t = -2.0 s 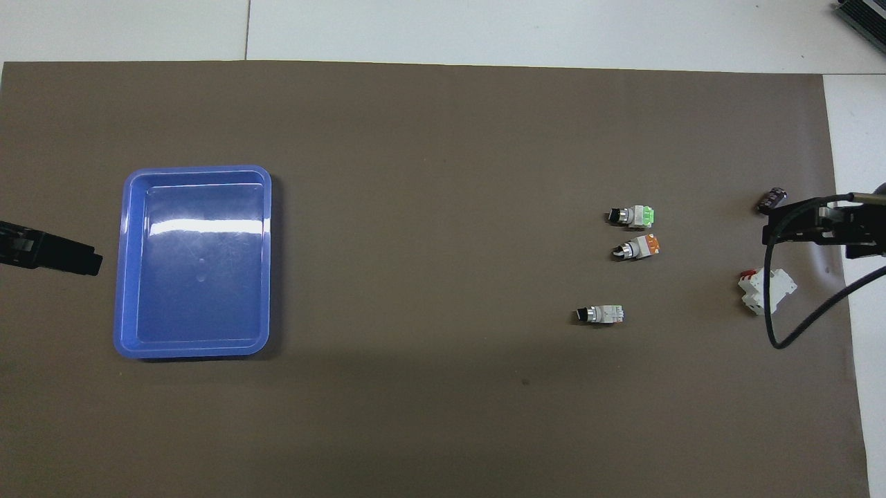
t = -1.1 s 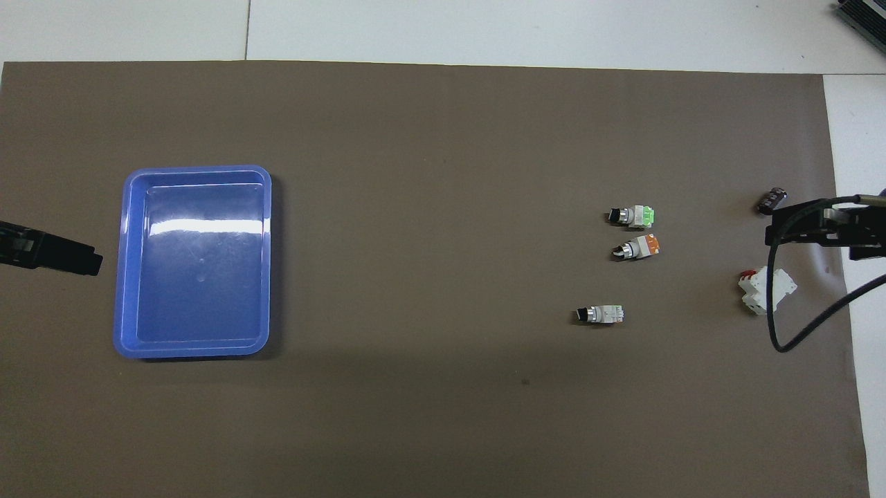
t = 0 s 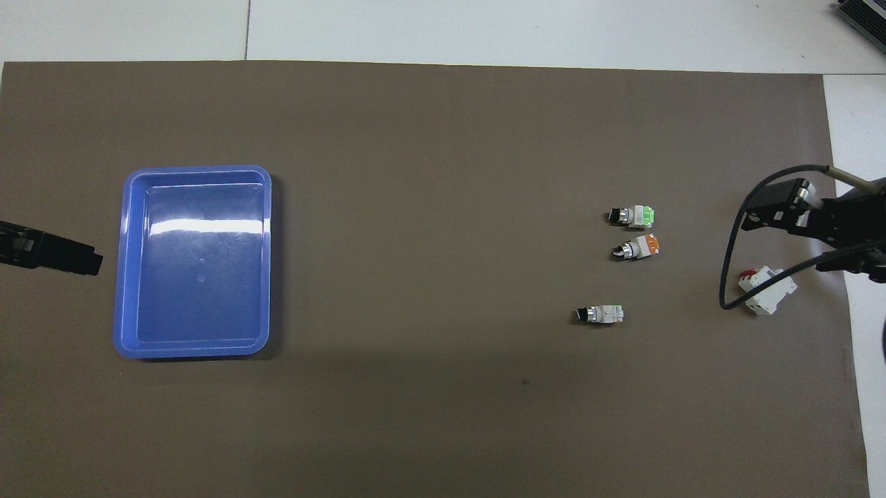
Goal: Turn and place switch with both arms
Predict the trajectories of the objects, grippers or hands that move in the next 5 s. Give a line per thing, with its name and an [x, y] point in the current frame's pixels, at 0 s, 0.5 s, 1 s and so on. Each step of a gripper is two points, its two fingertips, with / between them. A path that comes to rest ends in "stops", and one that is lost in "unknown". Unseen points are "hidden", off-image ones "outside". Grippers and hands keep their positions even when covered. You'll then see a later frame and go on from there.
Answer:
white switch with black knob: [601, 314] [601, 314] [601, 314] [601, 314] [601, 314] [603, 312] [595, 288] [521, 239] [468, 211] [379, 200] [327, 195]
robot's left gripper: [90, 263]/[10, 248] [90, 263]/[10, 248] [90, 263]/[10, 248] [90, 263]/[10, 248] [90, 263]/[10, 248] [90, 263]/[10, 248] [90, 263]/[10, 248] [90, 263]/[10, 248] [94, 266]/[15, 250] [104, 268]/[23, 261] [178, 220]/[120, 252]
robot's right gripper: [809, 260]/[741, 220] [685, 280]/[648, 230] [616, 320]/[601, 269] [614, 334]/[604, 285] [611, 338]/[602, 291] [616, 320]/[612, 303] [603, 289]/[601, 270] [534, 252]/[533, 229] [450, 219]/[449, 193] [373, 213]/[370, 186] [339, 211]/[340, 185]

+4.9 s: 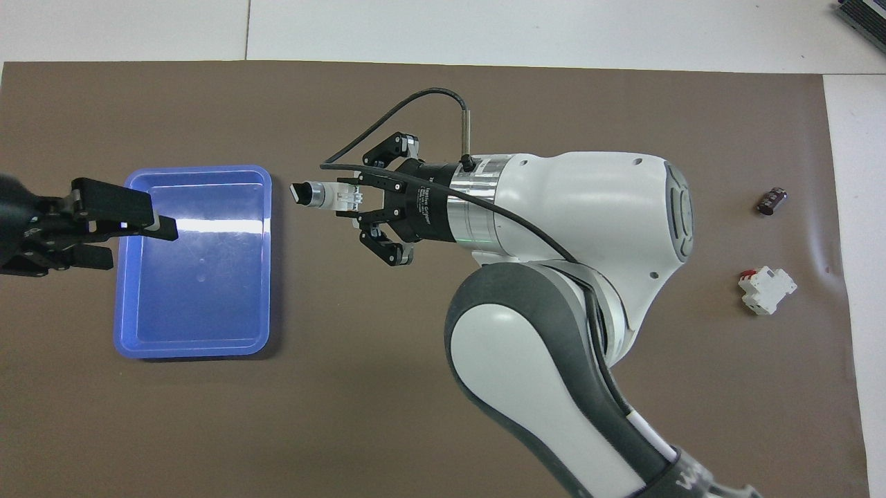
robot's left gripper: [167, 232]/[105, 258] [241, 176]/[211, 218] [280, 164]/[258, 207] [300, 180]/[283, 212] [295, 188]/[285, 206] [291, 190]/[285, 202] [290, 191]/[287, 199] [288, 187]/[288, 196] [291, 185]/[293, 193] stops

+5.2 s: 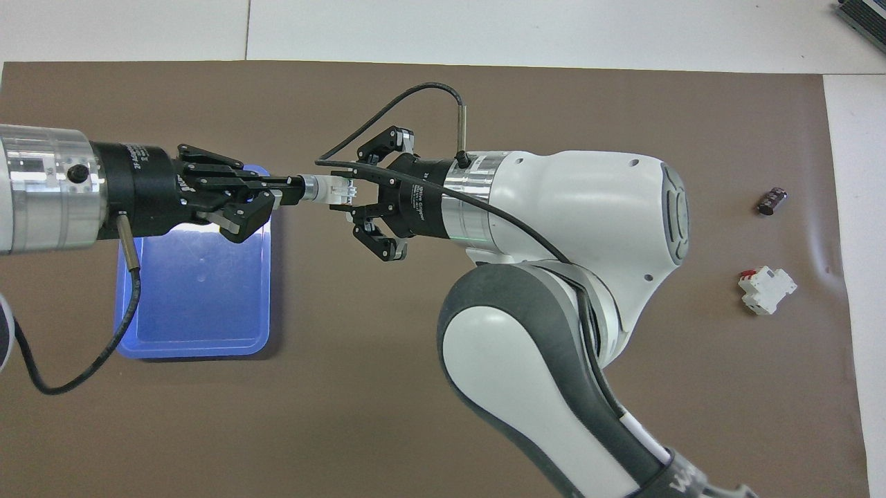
white switch with black knob: [321, 188] [321, 189] [319, 191] [315, 190] [299, 198] [281, 213] [266, 282] [226, 306] [231, 305] [242, 291] [245, 279]
robot's left gripper: [290, 187]/[295, 191] [290, 187]/[295, 192] [288, 189]/[293, 194] [285, 188]/[290, 192] [264, 182]/[269, 187] [255, 211]/[260, 216] [247, 280]/[250, 286] [206, 301]/[207, 307] [210, 302]/[210, 310] [190, 242]/[196, 295] [172, 173]/[184, 234]
robot's right gripper: [334, 204]/[335, 177] [333, 204]/[334, 177] [331, 206]/[332, 180] [332, 214]/[333, 178] [378, 235]/[373, 160] [482, 216]/[455, 150] [658, 195]/[596, 162] [736, 200]/[667, 175] [767, 213]/[695, 189] [815, 221]/[741, 203] [826, 224]/[752, 207]

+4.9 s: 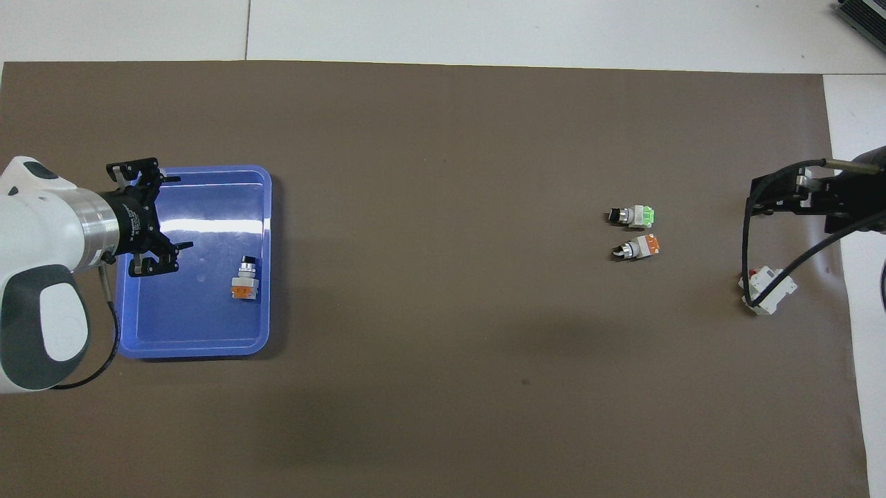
robot's left gripper: [173, 181]/[185, 241] [181, 171]/[176, 231] [191, 185]/[145, 216] [147, 165]/[83, 162] [87, 138]/[4, 124] [67, 188]/outside [74, 219]/outside [103, 235]/[20, 214] [83, 240]/outside [76, 242]/outside [72, 254]/outside

